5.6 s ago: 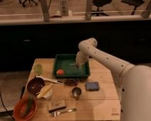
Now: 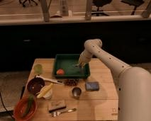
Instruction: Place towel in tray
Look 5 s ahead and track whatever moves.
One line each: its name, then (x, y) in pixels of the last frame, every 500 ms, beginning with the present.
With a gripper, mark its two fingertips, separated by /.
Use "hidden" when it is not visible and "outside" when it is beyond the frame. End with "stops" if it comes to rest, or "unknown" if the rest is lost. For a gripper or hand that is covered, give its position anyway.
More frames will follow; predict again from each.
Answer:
robot's right gripper: (81, 66)/(80, 65) (81, 66)/(80, 65) (82, 66)/(81, 65) (82, 66)/(81, 65) (82, 66)/(81, 65) (82, 66)/(81, 65) (82, 66)/(81, 65) (82, 66)/(81, 65) (82, 66)/(81, 65) (82, 65)/(81, 65) (85, 68)/(78, 63)

